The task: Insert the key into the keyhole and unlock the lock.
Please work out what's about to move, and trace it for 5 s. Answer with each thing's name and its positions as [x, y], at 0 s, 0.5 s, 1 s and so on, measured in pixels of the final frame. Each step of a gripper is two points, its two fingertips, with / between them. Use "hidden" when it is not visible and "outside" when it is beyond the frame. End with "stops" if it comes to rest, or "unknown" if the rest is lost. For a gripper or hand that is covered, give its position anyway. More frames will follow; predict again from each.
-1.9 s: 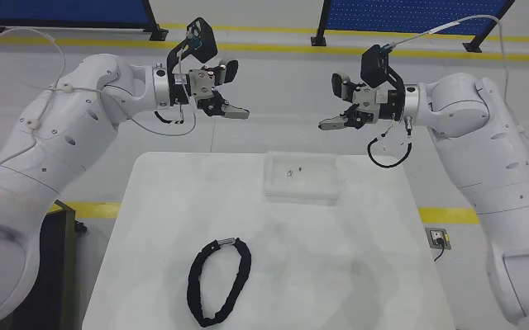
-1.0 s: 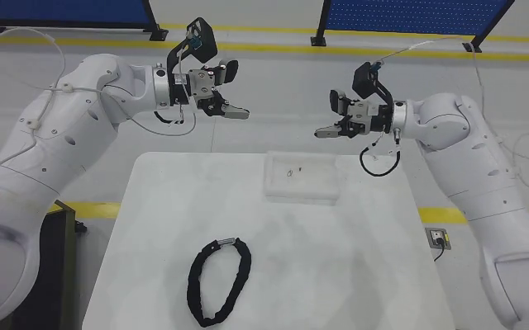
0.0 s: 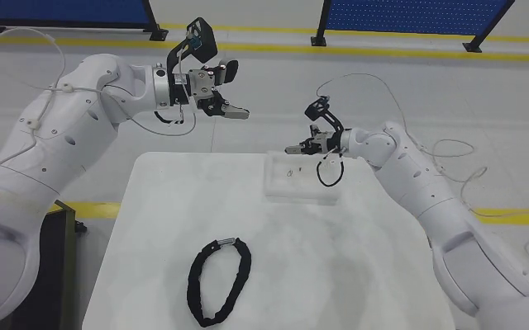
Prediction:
right gripper: [286, 150]/[312, 126] [280, 162]/[308, 141] [279, 165]/[306, 147] [277, 168]/[303, 153] [274, 173]/[300, 159] [281, 173]/[297, 164] [283, 174]/[296, 166] [283, 173]/[296, 168] [287, 173]/[293, 170] stops

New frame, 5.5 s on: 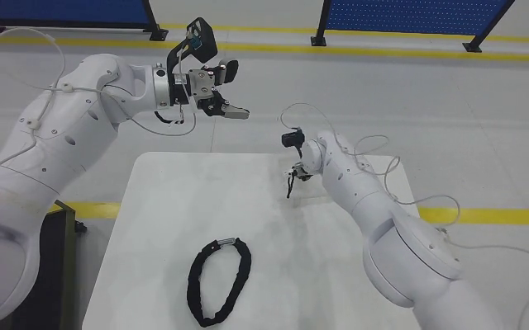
small silver key: [293, 172] [295, 170] [295, 168] [291, 168] [282, 167] [279, 179] [284, 193] [287, 199] stops
left gripper: [248, 114]/[236, 64] [248, 114]/[236, 64] [248, 114]/[236, 64] [248, 114]/[236, 64] [248, 114]/[236, 64] [248, 114]/[236, 64] [248, 114]/[236, 64] [248, 114]/[236, 64] [237, 152]/[226, 108] [238, 198]/[232, 157] [236, 219]/[234, 177]
right gripper: [293, 173]/[295, 169] [295, 172]/[297, 167] [294, 171]/[297, 166] [291, 170]/[293, 165] [282, 170]/[283, 164] [280, 182]/[281, 175] [286, 197]/[287, 189] [288, 203]/[289, 195] stops

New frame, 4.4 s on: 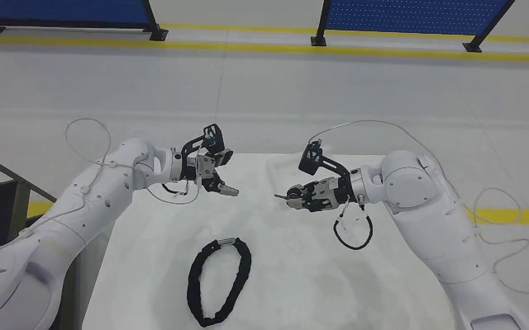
small silver key: [287, 199] [287, 199] [287, 199] [287, 199] [287, 199] [287, 199] [287, 199] [285, 212] [281, 234] [279, 246] [279, 245]
black chain lock: [219, 280] [219, 280] [219, 280] [219, 280] [219, 280] [220, 280] [220, 278] [223, 264] [228, 241] [232, 227] [234, 227]
left gripper: [238, 193]/[231, 152] [236, 218]/[234, 176] [236, 224]/[235, 182] [230, 244]/[229, 200] [224, 263]/[224, 218] [225, 257]/[226, 225] [229, 244]/[229, 229] [232, 235]/[231, 227] [234, 228]/[233, 221] [236, 224]/[235, 218] [239, 224]/[238, 217]
right gripper: [288, 203]/[289, 195] [288, 203]/[289, 195] [288, 203]/[289, 195] [288, 203]/[289, 195] [288, 203]/[289, 195] [288, 203]/[289, 195] [288, 203]/[289, 195] [287, 216]/[287, 208] [284, 238]/[284, 229] [282, 250]/[282, 241] [282, 249]/[281, 240]

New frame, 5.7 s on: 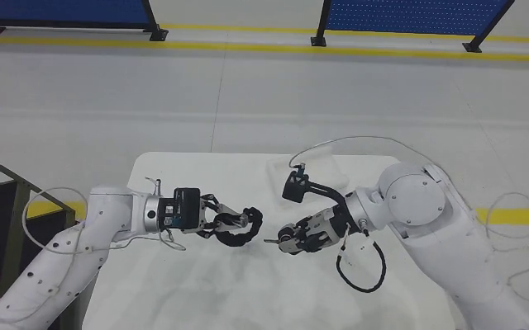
small silver key: [279, 243] [276, 240] [273, 237] [271, 234] stops
black chain lock: [238, 227] [242, 228] [246, 229] [250, 229] [250, 230] [253, 233] [254, 235] stops
left gripper: [244, 224]/[243, 217] [248, 223]/[247, 216] [252, 222]/[251, 215] [255, 221]/[255, 215] [255, 222]/[255, 215] [258, 225]/[258, 218] [260, 227]/[260, 219] [262, 227]/[262, 221] stops
right gripper: [281, 247]/[280, 238] [278, 244]/[278, 235] [276, 241]/[275, 232] stops

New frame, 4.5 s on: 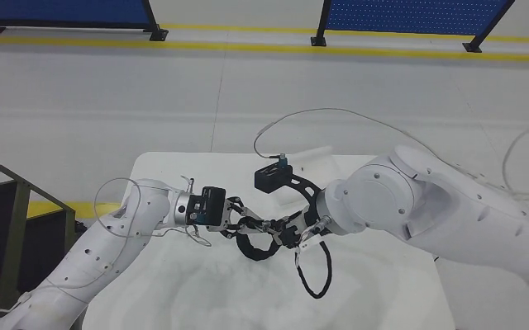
small silver key: [273, 231] [273, 231] [271, 232] [269, 233] [267, 228] [265, 222] [267, 226] [268, 226] [276, 225] [270, 215] [266, 211]
right gripper: [276, 237]/[275, 228] [276, 237]/[275, 228] [275, 236]/[274, 228] [273, 236]/[272, 228] [271, 233]/[270, 224] [269, 227]/[268, 219] [270, 229]/[268, 220] [271, 228]/[268, 220] [276, 227]/[271, 218] [270, 215]/[265, 205] [264, 209]/[259, 200]

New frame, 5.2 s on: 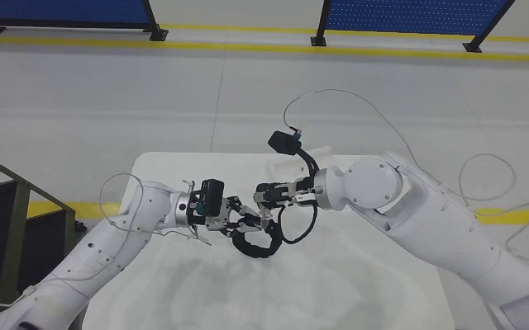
small silver key: [264, 210] [265, 210] [265, 211] [260, 239] [255, 266] [251, 288] stops
black chain lock: [257, 236] [256, 234] [256, 233] [237, 220] [217, 208] [201, 202] [197, 207] stops
left gripper: [261, 226]/[261, 219] [260, 223]/[259, 215] [258, 220]/[257, 213] [238, 209]/[236, 202] [217, 198]/[216, 190] [199, 190]/[198, 183] [194, 193]/[193, 185] stops
right gripper: [263, 209]/[258, 200] [261, 209]/[257, 200] [260, 210]/[255, 202] [266, 221]/[262, 213] [272, 232]/[268, 225] [275, 249]/[272, 242] [268, 275]/[265, 268] [261, 289]/[258, 282] [257, 296]/[254, 288] [254, 299]/[250, 290] [253, 298]/[250, 291]

